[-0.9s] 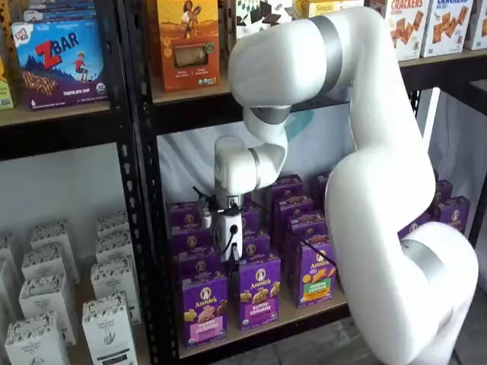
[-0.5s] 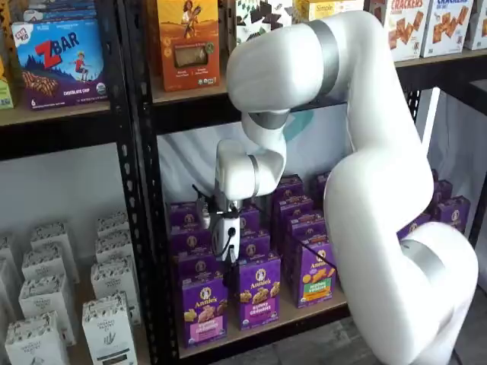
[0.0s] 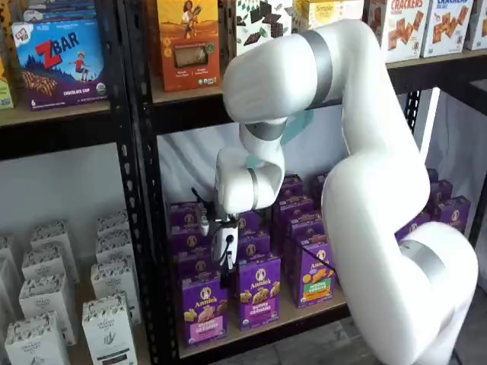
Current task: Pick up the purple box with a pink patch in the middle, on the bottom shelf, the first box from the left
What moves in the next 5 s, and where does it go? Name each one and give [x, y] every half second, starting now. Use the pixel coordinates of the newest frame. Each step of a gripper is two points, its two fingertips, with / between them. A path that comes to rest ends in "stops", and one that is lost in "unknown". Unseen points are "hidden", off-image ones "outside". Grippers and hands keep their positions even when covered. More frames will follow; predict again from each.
black two-finger gripper: [226, 288]/[220, 274] [224, 292]/[218, 278] [222, 297]/[216, 282] [221, 300]/[215, 286] [220, 303]/[214, 289] [219, 304]/[213, 290] [219, 305]/[213, 291] [218, 305]/[213, 293] stops

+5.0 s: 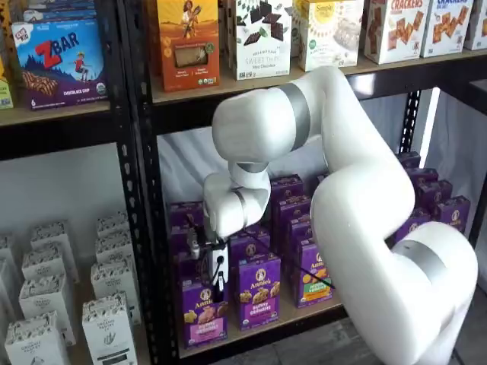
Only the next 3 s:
purple box with pink patch: [205, 313] [205, 312] [208, 311] [218, 306] [231, 301] [242, 295] [249, 291]
black two-finger gripper: [218, 303]/[215, 296] [218, 302]/[215, 295] [221, 301]/[218, 294] [231, 294]/[228, 287] [245, 285]/[242, 278] [256, 278]/[252, 271] [263, 273]/[259, 267]

